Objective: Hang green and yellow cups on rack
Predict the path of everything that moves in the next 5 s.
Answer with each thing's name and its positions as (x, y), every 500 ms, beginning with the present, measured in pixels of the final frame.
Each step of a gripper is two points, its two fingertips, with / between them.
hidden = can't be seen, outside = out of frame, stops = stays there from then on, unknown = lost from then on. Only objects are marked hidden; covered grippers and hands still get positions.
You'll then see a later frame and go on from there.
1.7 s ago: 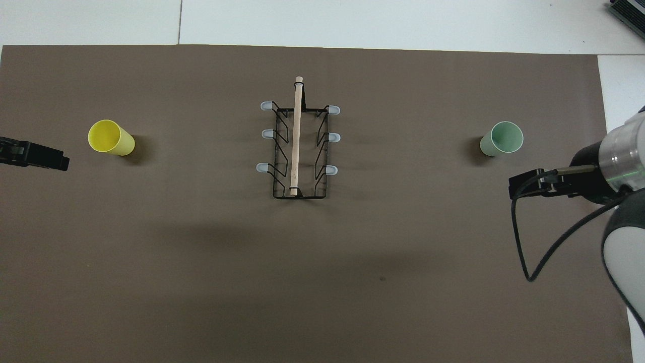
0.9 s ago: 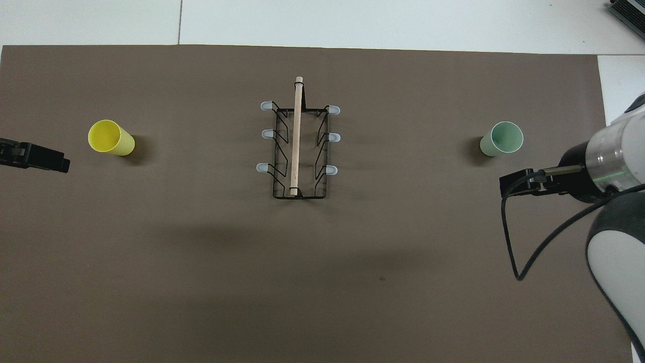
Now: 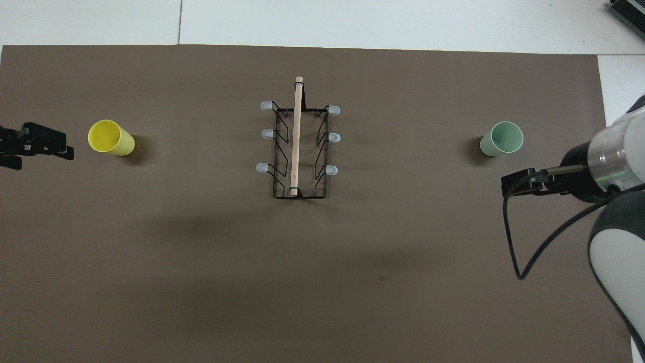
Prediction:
yellow cup: (111, 138) (111, 138) (111, 138) (111, 138) (111, 138) (111, 138) (111, 138) (114, 136) (128, 127) (135, 113) (132, 98)
robot's left gripper: (68, 150)/(20, 162) (68, 120)/(36, 155) (70, 106)/(55, 146) (59, 106)/(55, 144) (66, 107)/(67, 142) (79, 122)/(85, 154) (101, 126)/(110, 157) (115, 124)/(125, 155) (126, 121)/(137, 148) (135, 100)/(144, 123) (114, 73)/(118, 100)
robot's right gripper: (560, 189)/(507, 191) (561, 184)/(509, 188) (559, 154)/(513, 179) (551, 140)/(534, 184) (521, 129)/(528, 172) (499, 127)/(510, 164) (483, 133)/(492, 167) (476, 130)/(487, 163) (485, 127)/(498, 159) (485, 129)/(501, 158) (490, 128)/(505, 158)

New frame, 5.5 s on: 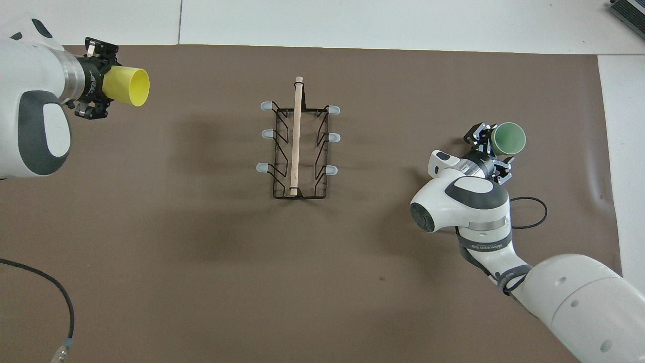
yellow cup: (126, 86) (167, 102) (211, 133) (232, 165) (242, 167) (238, 155) (253, 159) (261, 165) (267, 169) stops
green cup: (505, 140) (507, 142) (508, 143) (504, 146) (496, 152) (476, 155) (460, 152) (472, 144) (481, 138) (477, 147) (478, 161)
robot's left gripper: (120, 67)/(116, 94) (163, 79)/(148, 103) (210, 114)/(192, 135) (240, 151)/(221, 171) (248, 147)/(227, 165) (237, 133)/(217, 152) (256, 139)/(236, 155) (267, 140)/(241, 162) (253, 112)/(223, 141) (205, 77)/(174, 109) (159, 72)/(122, 100)
robot's right gripper: (494, 127)/(510, 156) (498, 129)/(511, 149) (499, 129)/(508, 151) (494, 131)/(497, 156) (483, 140)/(479, 166) (476, 144)/(466, 171) (461, 141)/(446, 169) (445, 140)/(434, 169) (473, 129)/(467, 159) (464, 132)/(460, 166) (454, 151)/(450, 185)

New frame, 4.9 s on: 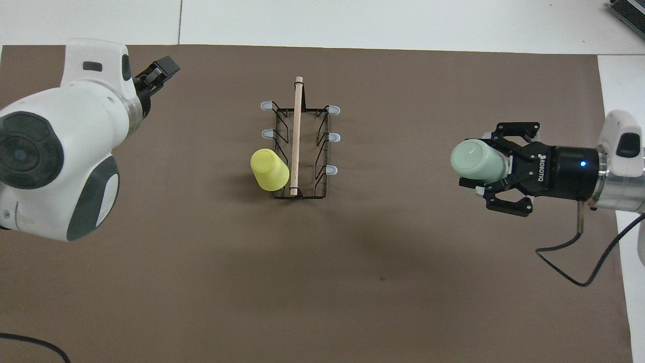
green cup: (478, 161) (432, 161) (352, 160) (343, 156) (331, 164) (327, 169) (325, 173) stops
robot's left gripper: (168, 69)/(135, 99) (131, 100)/(84, 116) (89, 139)/(37, 141) (59, 157)/(4, 156) (65, 165)/(10, 161) (76, 172)/(23, 166) stops
robot's right gripper: (463, 145)/(458, 180) (418, 152)/(411, 184) (342, 143)/(328, 173) (332, 139)/(317, 166) (323, 150)/(309, 174) (325, 164)/(312, 187) (328, 153)/(309, 187) (334, 125)/(313, 165) (383, 104)/(373, 154) (432, 152)/(434, 201) (491, 172)/(481, 214)

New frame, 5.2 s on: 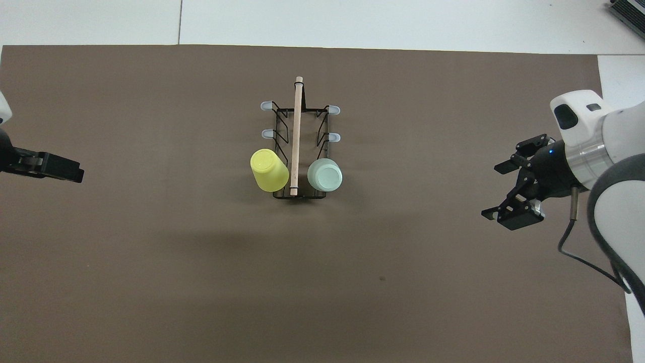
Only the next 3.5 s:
robot's right gripper: (504, 173)/(490, 213) (544, 172)/(523, 209) (562, 162)/(535, 194) (566, 165)/(525, 181) (570, 164)/(527, 178) (573, 171)/(526, 179) (564, 171)/(516, 178) (565, 172)/(516, 176)

